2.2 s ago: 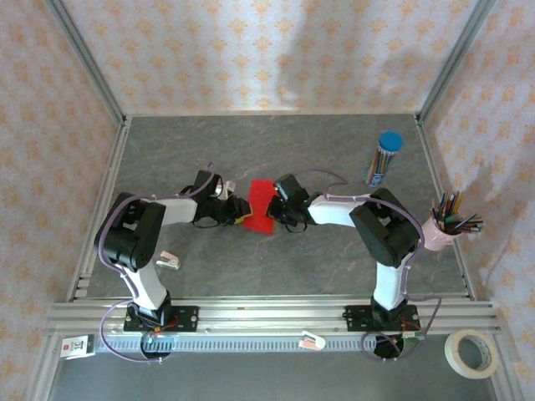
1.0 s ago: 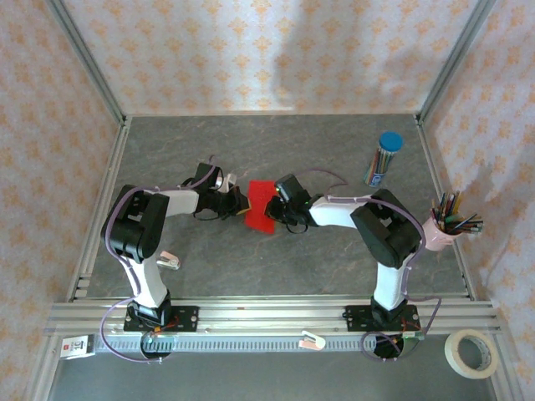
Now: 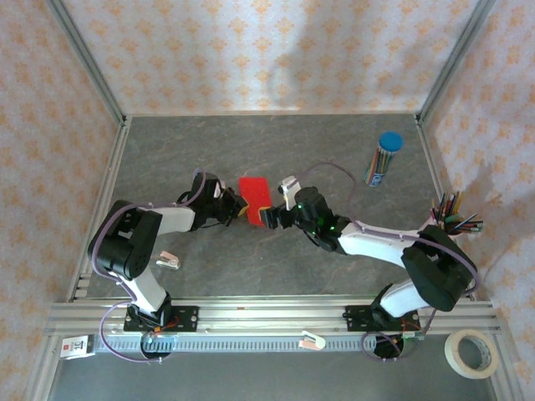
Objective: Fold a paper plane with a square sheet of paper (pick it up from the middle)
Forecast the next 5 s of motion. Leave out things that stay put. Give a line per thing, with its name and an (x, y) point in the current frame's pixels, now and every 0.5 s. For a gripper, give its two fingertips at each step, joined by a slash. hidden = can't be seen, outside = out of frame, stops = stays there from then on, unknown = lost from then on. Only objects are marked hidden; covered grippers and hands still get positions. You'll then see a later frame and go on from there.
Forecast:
robot's left gripper: (248, 206)/(248, 206) (248, 206)/(248, 206) (248, 206)/(248, 206) (248, 206)/(248, 206) (245, 207)/(246, 205) (245, 182)/(249, 178) (256, 196)/(257, 196) stops
robot's right gripper: (263, 209)/(284, 197) (256, 226)/(266, 213) (253, 231)/(261, 216) (255, 221)/(261, 213) (255, 220)/(256, 219) (258, 231)/(258, 231) (258, 229)/(258, 229) (260, 220)/(260, 220) (267, 219)/(267, 219) stops

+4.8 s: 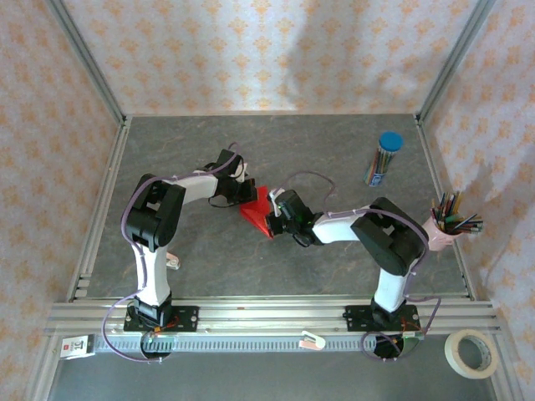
robot's left gripper: (256, 199)/(256, 199) (256, 199)/(256, 199) (257, 199)/(257, 199) (257, 196)/(257, 196) (249, 192)/(250, 191) (257, 208)/(258, 208) (256, 215)/(256, 215) (254, 218)/(254, 218) stops
robot's right gripper: (268, 218)/(268, 218) (268, 218)/(268, 218) (267, 217)/(267, 217) (267, 218)/(267, 218) (267, 218)/(267, 218) (267, 218)/(267, 218) (267, 218)/(267, 218) (266, 218)/(266, 218) (266, 218)/(266, 218) (262, 209)/(271, 207) (264, 221)/(276, 219)

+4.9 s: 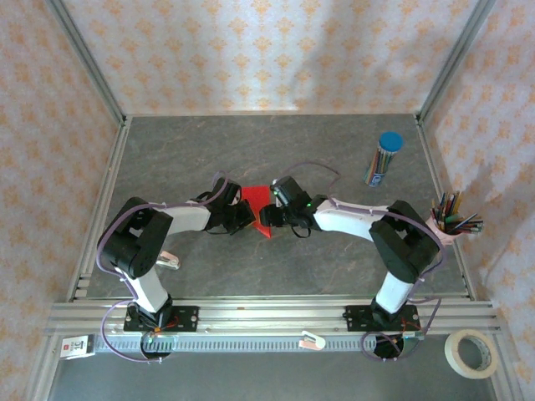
robot's right gripper: (264, 218)/(277, 216) (263, 228)/(273, 226) (263, 228)/(271, 227) (266, 228)/(272, 227) (267, 228)/(272, 227) (269, 227)/(274, 226) (265, 219)/(267, 219) (261, 231)/(261, 231) (261, 231)/(261, 231) (270, 240)/(270, 240) (267, 229)/(267, 229)

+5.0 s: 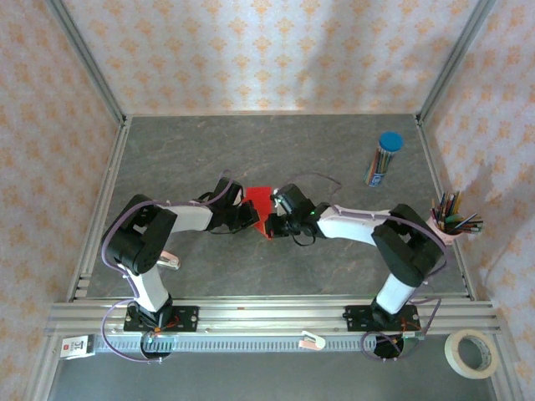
robot's left gripper: (258, 220)/(258, 220) (258, 220)/(258, 220) (263, 222)/(263, 222) (261, 224)/(261, 224) (255, 219)/(255, 219) (238, 206)/(238, 206) (230, 194)/(234, 191) (238, 210)/(245, 204) (241, 214)/(248, 207) (246, 218)/(252, 213) (248, 216)/(252, 212)
robot's right gripper: (267, 229)/(267, 229) (268, 232)/(268, 232) (268, 232)/(268, 232) (269, 232)/(269, 232) (270, 232)/(270, 232) (271, 230)/(271, 230) (265, 216)/(270, 216) (264, 216)/(271, 217) (266, 221)/(274, 222) stops

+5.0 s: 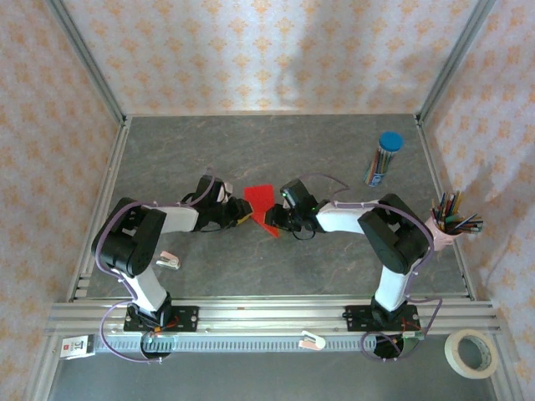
robot's left gripper: (248, 216)/(252, 211) (250, 210)/(253, 206) (254, 209)/(258, 206) (253, 211)/(256, 209) (253, 211)/(253, 211) (251, 205)/(251, 205) (252, 205)/(252, 205) (253, 205)/(253, 205) (254, 206)/(254, 206) (254, 206)/(254, 206) (248, 198)/(253, 193)
robot's right gripper: (267, 221)/(273, 223) (267, 221)/(274, 222) (267, 221)/(274, 223) (267, 221)/(274, 223) (266, 220)/(274, 222) (271, 200)/(282, 198) (261, 218)/(270, 214) (261, 217)/(270, 212) (262, 221)/(270, 216) (265, 220)/(270, 217) (267, 220)/(268, 219)

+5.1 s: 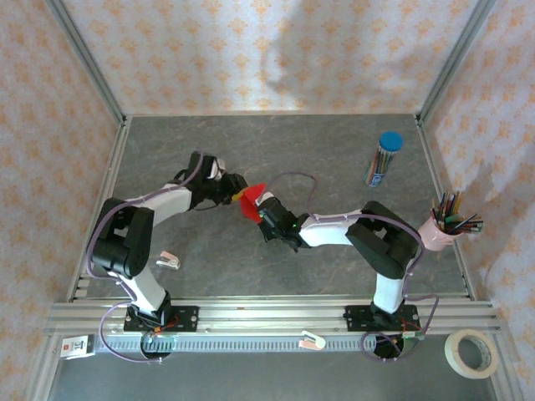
robot's left gripper: (242, 193)/(247, 187) (226, 195)/(232, 187) (239, 204)/(246, 197) (245, 209)/(253, 203) (246, 207)/(255, 201) (245, 210)/(254, 205) (244, 211)/(254, 206) (244, 211)/(255, 206) (244, 211)/(255, 206) (244, 211)/(255, 206) (243, 194)/(254, 189)

